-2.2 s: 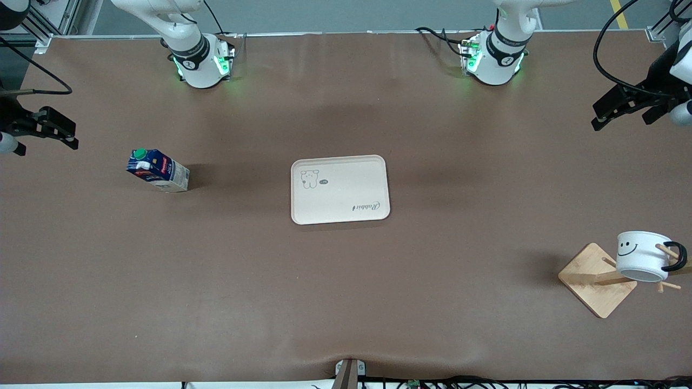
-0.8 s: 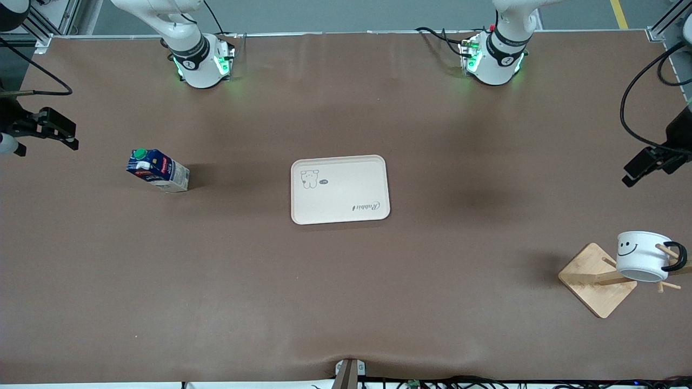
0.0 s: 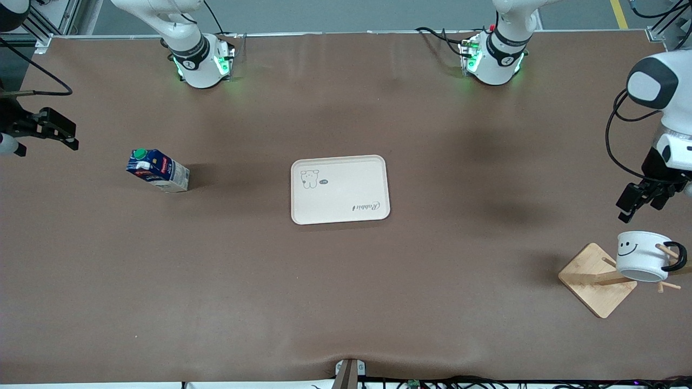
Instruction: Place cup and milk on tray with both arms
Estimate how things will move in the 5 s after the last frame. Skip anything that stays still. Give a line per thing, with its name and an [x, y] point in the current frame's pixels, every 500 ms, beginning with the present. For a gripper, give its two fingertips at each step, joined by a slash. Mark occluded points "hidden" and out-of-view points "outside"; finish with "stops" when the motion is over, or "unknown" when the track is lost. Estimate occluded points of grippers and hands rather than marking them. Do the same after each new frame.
white smiley mug: [647, 256] [647, 256] [647, 256] [639, 259] [615, 259] [555, 238] [494, 211] [434, 197] [395, 184] [371, 173] [372, 172]
robot's left gripper: [625, 222]/[655, 209] [619, 241]/[644, 230] [617, 245]/[626, 242] [608, 248]/[611, 247] [589, 249]/[592, 249] [536, 228]/[540, 228] [474, 195]/[477, 195] [419, 183]/[422, 182] [367, 167]/[369, 165] [348, 165]/[350, 164] [349, 168]/[353, 165]
robot's right gripper: [27, 152]/[75, 147] [29, 155]/[77, 149] [33, 164]/[80, 158] [34, 166]/[81, 160] [46, 170]/[92, 162] [57, 179]/[101, 171] [86, 191]/[124, 183] [101, 179]/[136, 171] [113, 158]/[146, 152] [122, 162]/[154, 157] [122, 165]/[153, 159]

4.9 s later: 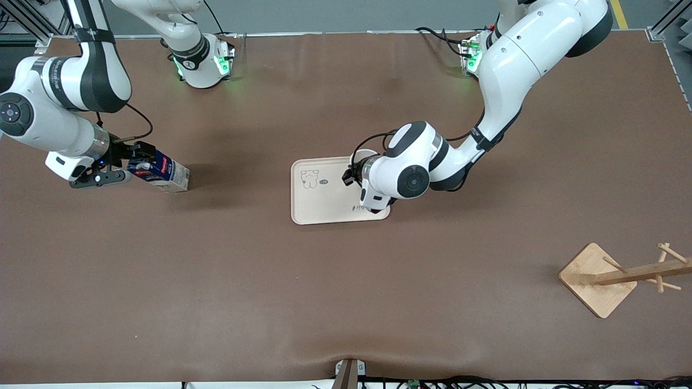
blue milk carton: [159, 171] [160, 172] [162, 164] [192, 150] [253, 157] [306, 169] [313, 175] stops
robot's left gripper: [349, 167]/[351, 165] [345, 182]/[361, 170] [375, 214]/[401, 195] [474, 220]/[505, 203] [560, 201]/[601, 190] [600, 164]/[649, 156] [608, 127]/[658, 122] [596, 114]/[644, 110] [588, 125]/[634, 122] [596, 128]/[643, 124] [610, 128]/[658, 122]
robot's right gripper: [121, 163]/[153, 158] [128, 164]/[159, 159] [136, 158]/[157, 155] [160, 143]/[180, 138] [235, 138]/[256, 135] [292, 161]/[311, 159] [300, 166]/[319, 165] [296, 171]/[321, 169] [292, 166]/[325, 163] [231, 156]/[271, 158] [143, 148]/[186, 152]

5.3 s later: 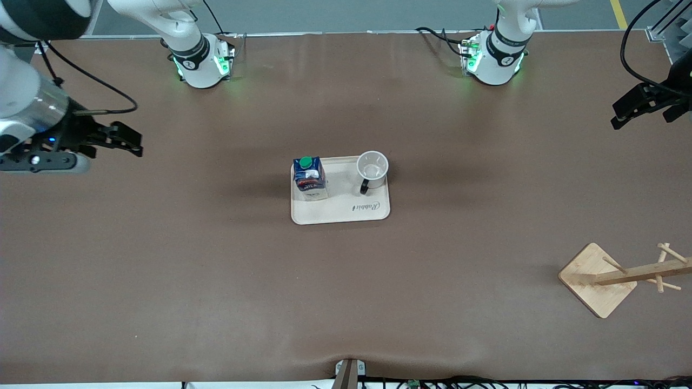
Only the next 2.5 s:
robot's right gripper: [96, 154]/[138, 152] [52, 141]/[97, 133] [45, 137]/[91, 125] [44, 127]/[89, 116] [37, 117]/[82, 113] [32, 117]/[77, 115]

